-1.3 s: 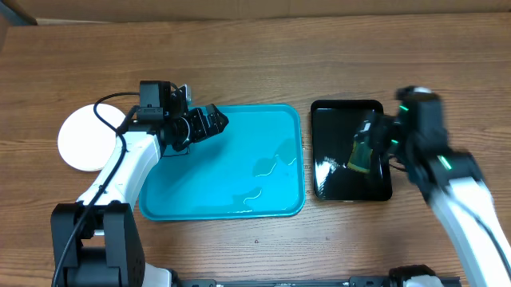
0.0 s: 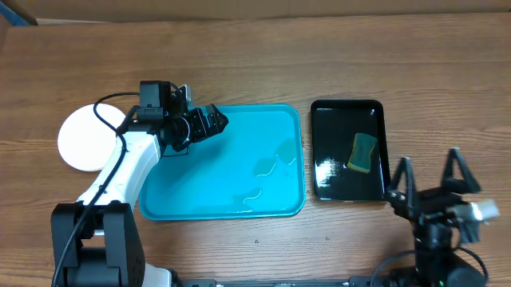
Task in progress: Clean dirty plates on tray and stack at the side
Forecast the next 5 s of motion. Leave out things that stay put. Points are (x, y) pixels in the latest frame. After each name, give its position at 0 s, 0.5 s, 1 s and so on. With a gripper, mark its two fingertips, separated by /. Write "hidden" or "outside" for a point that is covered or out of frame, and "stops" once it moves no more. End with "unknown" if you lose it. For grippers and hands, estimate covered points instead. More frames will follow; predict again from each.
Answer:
robot's left gripper: (198, 133)/(226, 120) (198, 133)/(226, 120) (198, 133)/(226, 120) (198, 133)/(226, 120) (188, 126)/(218, 114) (139, 115)/(185, 121) (132, 198)/(181, 209) (136, 183)/(182, 192) (120, 156)/(169, 168) (143, 168)/(179, 162) (146, 172)/(181, 165)
robot's right gripper: (405, 156)/(451, 149) (367, 163)/(407, 161) stops

